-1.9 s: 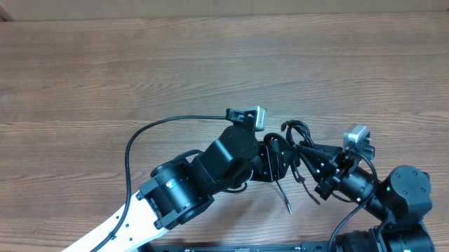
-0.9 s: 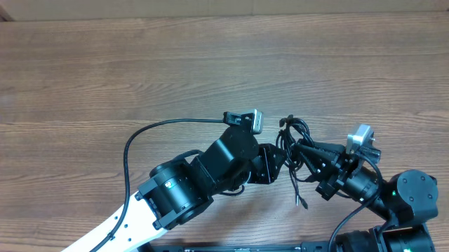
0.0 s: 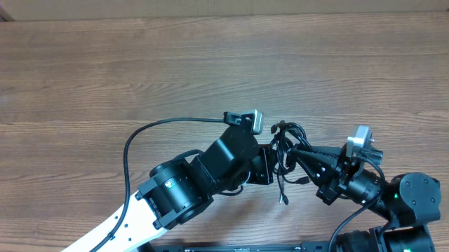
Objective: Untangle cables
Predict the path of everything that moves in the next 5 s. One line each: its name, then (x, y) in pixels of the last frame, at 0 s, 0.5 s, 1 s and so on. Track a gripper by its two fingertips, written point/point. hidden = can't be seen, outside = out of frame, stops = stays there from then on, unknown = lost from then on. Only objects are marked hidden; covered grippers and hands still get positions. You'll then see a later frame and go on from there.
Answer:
tangled black cable bundle: (287, 149) (282, 146) (281, 146) (293, 153) (293, 151) (293, 150) (294, 149) (299, 150) (301, 149) (299, 153) (298, 157)
robot's left gripper: (278, 154)/(278, 154) (264, 139)/(264, 139) (276, 132)/(276, 132) (291, 146)/(291, 147) (292, 149)/(293, 149) (293, 148)/(294, 149) (305, 150)/(305, 150) (309, 153)/(309, 153) (310, 152)/(312, 158) (297, 155)/(303, 166) (296, 154)/(308, 166)
robot's right gripper: (293, 148)/(293, 148) (288, 153)/(304, 135) (290, 150)/(306, 133) (295, 143)/(308, 134) (300, 139)/(311, 134) (304, 136)/(313, 133) (304, 136)/(313, 133) (298, 140)/(309, 132) (299, 140)/(299, 140) (302, 138)/(302, 138) (303, 137)/(303, 137)

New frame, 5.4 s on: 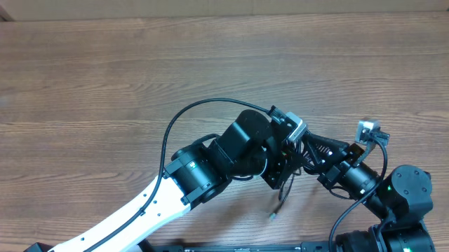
tangled black cable bundle: (296, 160) (294, 155) (290, 144) (289, 140) (294, 140) (302, 141) (307, 143) (304, 150) (280, 145) (275, 141) (274, 137)
robot's left gripper: (303, 159)/(305, 160) (304, 158)/(304, 159) (298, 144)/(298, 144) (292, 140)/(292, 140) (299, 150)/(299, 150) (301, 151)/(301, 151) (308, 155)/(308, 155) (298, 136)/(298, 136) (270, 117)/(270, 118) (267, 94)/(268, 94) (269, 88)/(269, 88)
robot's right gripper: (304, 136)/(304, 136) (306, 136)/(306, 136) (307, 136)/(307, 136) (298, 140)/(311, 134) (302, 139)/(309, 136) (305, 137)/(312, 135) (308, 135)/(308, 135) (313, 137)/(313, 137) (299, 140)/(299, 140) (286, 162)/(286, 162) (280, 176)/(295, 143)

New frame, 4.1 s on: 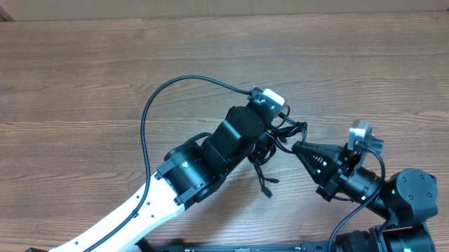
tangled black cable bundle: (275, 143) (274, 140) (274, 136) (263, 133) (254, 137) (249, 169) (247, 181) (247, 181) (247, 180) (254, 172) (265, 160)
robot's left gripper: (269, 113)/(269, 113) (267, 88)/(267, 88) (275, 93)/(275, 93) (263, 108)/(263, 108) (245, 112)/(247, 111) (218, 116)/(257, 121) (209, 144)/(243, 150) (220, 162)/(243, 164) (233, 163)/(248, 163) (243, 162)/(243, 162) (245, 135)/(246, 135)
robot's right gripper: (294, 145)/(294, 145) (285, 165)/(285, 165) (281, 171)/(297, 140) (285, 158)/(302, 136) (284, 161)/(307, 137) (284, 159)/(307, 136) (308, 133)/(331, 137) (309, 132)/(332, 137) (310, 132)/(333, 138) (310, 132)/(334, 139) (303, 138)/(331, 136)

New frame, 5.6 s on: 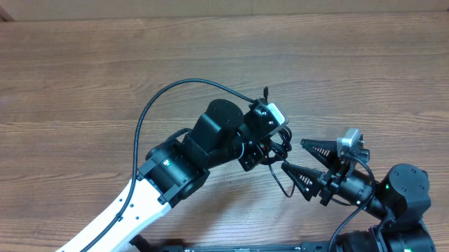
tangled black cable bundle: (279, 146) (280, 158) (237, 127) (270, 163) (272, 163) (262, 147) (272, 161) (258, 144) (266, 155) stops
robot's left gripper: (275, 130)/(275, 130) (285, 141)/(285, 141) (229, 109)/(229, 109) (271, 146)/(271, 146) (278, 143)/(278, 143) (249, 123)/(249, 124) (279, 151)/(280, 151) (246, 124)/(246, 124) (275, 151)/(275, 151) (273, 141)/(273, 141) (262, 129)/(262, 129)
robot's right gripper: (284, 164)/(300, 143) (294, 151)/(294, 151) (286, 162)/(286, 162) (282, 168)/(303, 142) (293, 154)/(294, 154) (304, 144)/(317, 140) (286, 163)/(304, 145) (294, 153)/(294, 153) (283, 167)/(304, 143) (294, 155)/(294, 155) (280, 172)/(304, 142)

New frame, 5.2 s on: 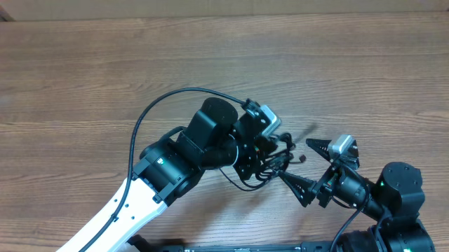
tangled black cable bundle: (269, 160) (276, 174) (263, 150) (274, 166) (268, 160) (273, 160) (285, 169) (281, 186) (279, 188) (287, 171) (290, 163)
robot's left gripper: (276, 146)/(276, 146) (279, 147)/(279, 147) (261, 129)/(261, 129) (283, 157)/(283, 157) (250, 121)/(250, 121) (276, 145)/(276, 146) (299, 169)/(299, 169) (299, 170)/(299, 171) (264, 132)/(264, 132) (280, 144)/(291, 154) (279, 141)/(299, 165)
robot's right gripper: (281, 171)/(304, 142) (293, 156)/(293, 156) (280, 174)/(303, 143) (294, 157)/(294, 157) (290, 160)/(291, 159) (295, 152)/(326, 139) (299, 149)/(331, 139) (290, 164)/(298, 154) (289, 166)/(290, 165) (304, 149)/(304, 149) (306, 143)/(306, 143)

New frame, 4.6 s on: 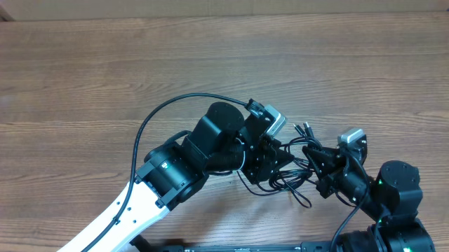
tangled black cable bundle: (289, 167) (291, 162) (291, 159) (284, 164) (279, 169) (278, 171) (277, 172) (279, 151) (281, 130) (300, 137) (293, 136)
robot's left gripper: (281, 146)/(293, 158) (279, 140)/(299, 166) (282, 132)/(304, 168) (264, 117)/(293, 149) (278, 127)/(278, 128) (283, 115)/(283, 115) (276, 122)/(276, 122) (258, 113)/(258, 113) (277, 105)/(277, 105) (298, 121)/(298, 121) (267, 121)/(267, 121)
robot's right gripper: (305, 147)/(305, 147) (307, 142)/(307, 142) (306, 140)/(306, 140) (298, 143)/(298, 143) (294, 147)/(294, 146) (290, 155)/(291, 155) (287, 158)/(288, 158) (285, 159)/(310, 136) (289, 153)/(317, 136) (298, 141)/(311, 137) (306, 138)/(306, 138)

